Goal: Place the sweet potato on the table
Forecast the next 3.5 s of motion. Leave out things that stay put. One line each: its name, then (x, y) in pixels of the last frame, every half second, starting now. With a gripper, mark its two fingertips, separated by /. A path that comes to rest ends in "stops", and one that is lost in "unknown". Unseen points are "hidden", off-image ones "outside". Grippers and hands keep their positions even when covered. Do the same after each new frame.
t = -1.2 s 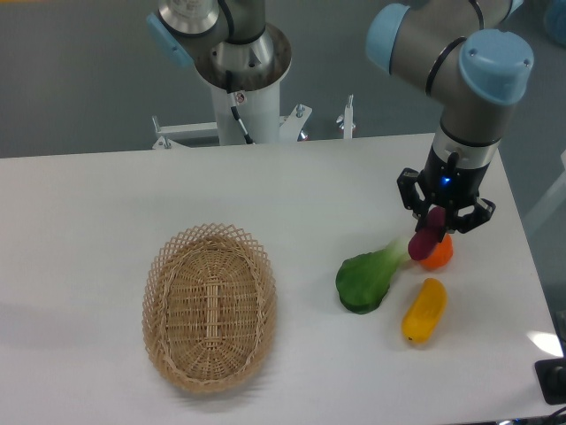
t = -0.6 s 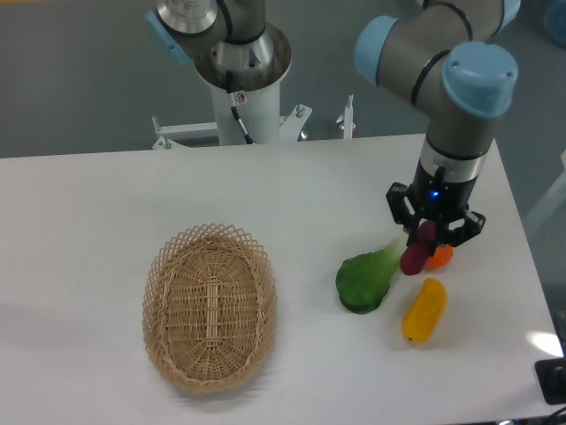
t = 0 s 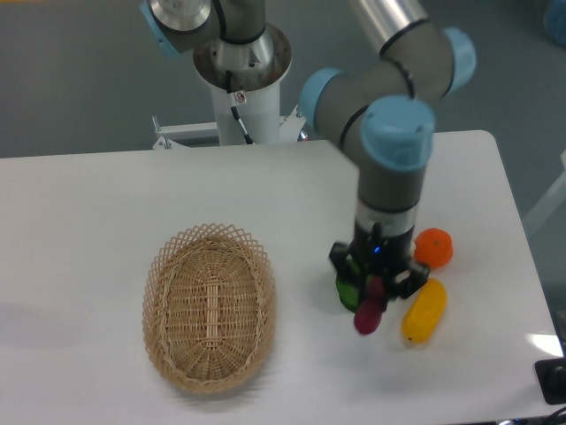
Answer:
purple sweet potato: (371, 306) (341, 341) (328, 356) stops
gripper: (381, 301)/(366, 297) (344, 354)/(330, 349) (334, 358)/(321, 353) (339, 356)/(319, 347) (362, 360)/(313, 340) (455, 325)/(395, 311) (525, 247)/(465, 228) (540, 181)/(493, 149)

